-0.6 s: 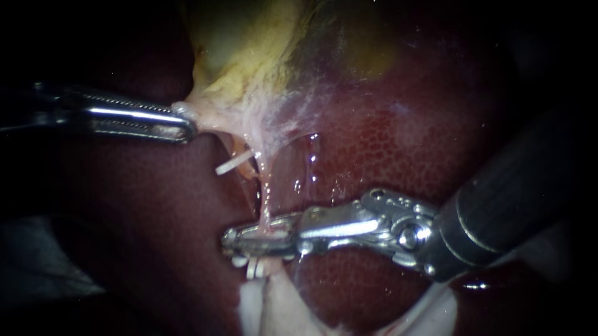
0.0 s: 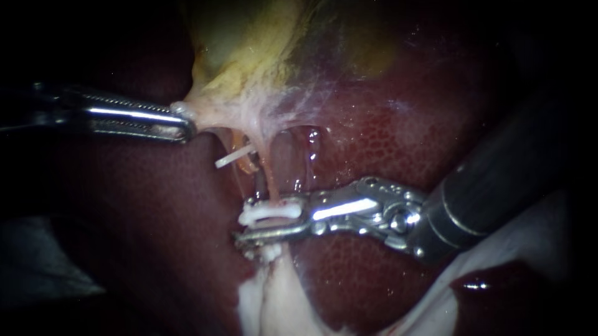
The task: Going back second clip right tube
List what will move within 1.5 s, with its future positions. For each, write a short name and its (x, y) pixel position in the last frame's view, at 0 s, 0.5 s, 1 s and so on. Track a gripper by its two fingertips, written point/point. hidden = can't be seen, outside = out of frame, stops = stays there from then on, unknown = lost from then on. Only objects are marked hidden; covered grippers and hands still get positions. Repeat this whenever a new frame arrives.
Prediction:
right gripper: (248, 203)/(235, 240) (278, 194)/(256, 228) (323, 167)/(316, 217) (363, 167)/(361, 224)

